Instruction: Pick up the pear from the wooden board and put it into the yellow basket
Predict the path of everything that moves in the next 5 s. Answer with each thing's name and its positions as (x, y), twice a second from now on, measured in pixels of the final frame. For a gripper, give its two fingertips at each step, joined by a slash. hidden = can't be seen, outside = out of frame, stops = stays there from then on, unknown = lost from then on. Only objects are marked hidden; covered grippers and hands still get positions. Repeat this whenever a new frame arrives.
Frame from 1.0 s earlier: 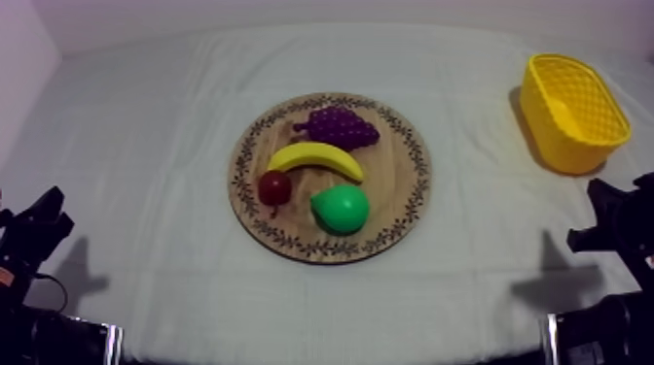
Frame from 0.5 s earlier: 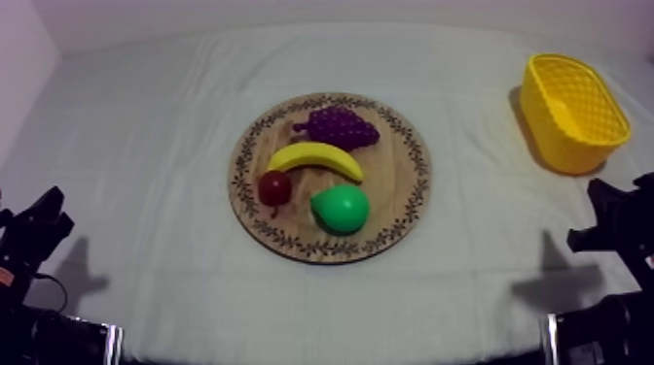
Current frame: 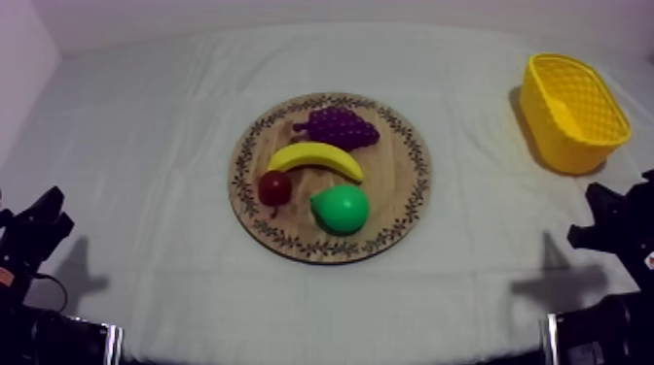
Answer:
green toy pear: (341, 209) (341, 209) (341, 209) (341, 209) (341, 209) (341, 209) (339, 210) (343, 196) (376, 122) (430, 34) (537, 29)
robot's right gripper: (594, 188)/(594, 188) (595, 172)/(596, 172) (608, 54)/(609, 54) outside (416, 102)/(416, 102) (381, 184)/(395, 125) (347, 222)/(364, 159) (335, 228)/(352, 174) (345, 204)/(358, 164) (421, 53)/(447, 29) (534, 29)/(566, 25)

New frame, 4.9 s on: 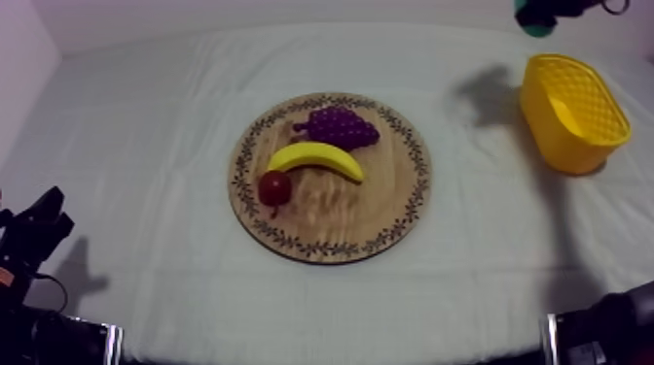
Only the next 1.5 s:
green toy pear: (535, 16) (545, 80) (557, 106) (564, 113)
robot's right gripper: (519, 21)/(550, 15) (542, 62)/(583, 61) (545, 53)/(578, 52) (568, 115)/(572, 114)

